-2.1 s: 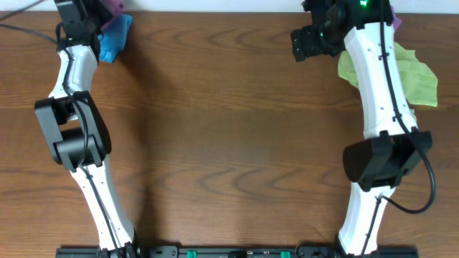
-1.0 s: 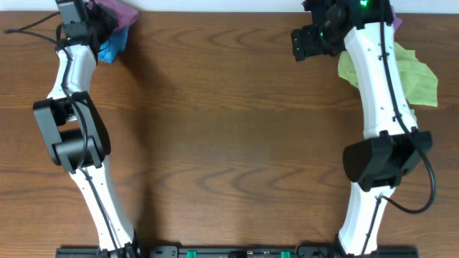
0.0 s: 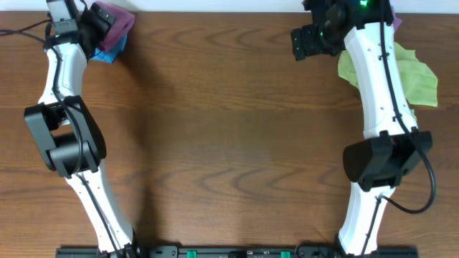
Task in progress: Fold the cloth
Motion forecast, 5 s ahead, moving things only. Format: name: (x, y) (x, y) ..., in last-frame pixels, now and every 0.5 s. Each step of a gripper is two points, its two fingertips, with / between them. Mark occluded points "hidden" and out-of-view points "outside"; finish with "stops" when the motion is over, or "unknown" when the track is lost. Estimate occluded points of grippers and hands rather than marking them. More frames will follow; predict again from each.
robot's left gripper: (94, 40)/(110, 16) (98, 62)/(113, 37) (80, 56)/(98, 32) (84, 39)/(110, 21) (104, 33)/(139, 24) (101, 44)/(147, 44) (118, 85)/(163, 91) (117, 84)/(163, 91) (112, 84)/(159, 90) (80, 98)/(131, 97) (100, 134)/(144, 135)
robot's right gripper: (295, 51)/(327, 45) (294, 50)/(327, 43) (294, 50)/(327, 43) (296, 52)/(332, 45) (304, 58)/(342, 50) (329, 59)/(377, 48) (337, 107)/(387, 95) stops

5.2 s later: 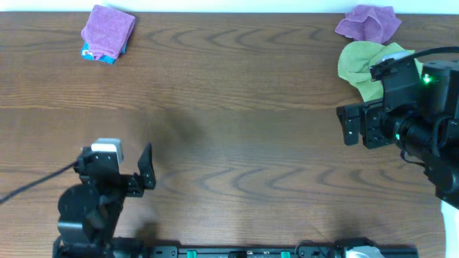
robot's left gripper: (107, 143)/(149, 145) (104, 152)/(144, 151) (100, 157)/(139, 153) (99, 156)/(137, 151) stops
robot's right gripper: (338, 110)/(387, 98) (338, 110)/(387, 98) (338, 110)/(387, 98) (338, 110)/(387, 98) (338, 110)/(387, 98) (338, 110)/(387, 98) (338, 110)/(387, 98) (358, 118)/(418, 104) (343, 163)/(394, 154) (325, 164)/(369, 155) (319, 165)/(360, 156)

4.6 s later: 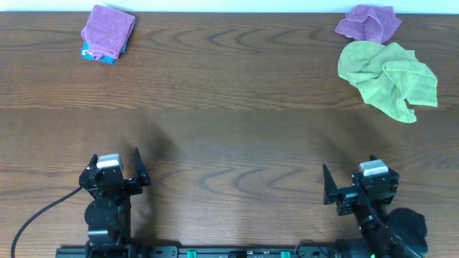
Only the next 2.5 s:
robot's right gripper: (324, 166)/(367, 156) (317, 164)/(358, 155) (313, 166)/(351, 158) stops

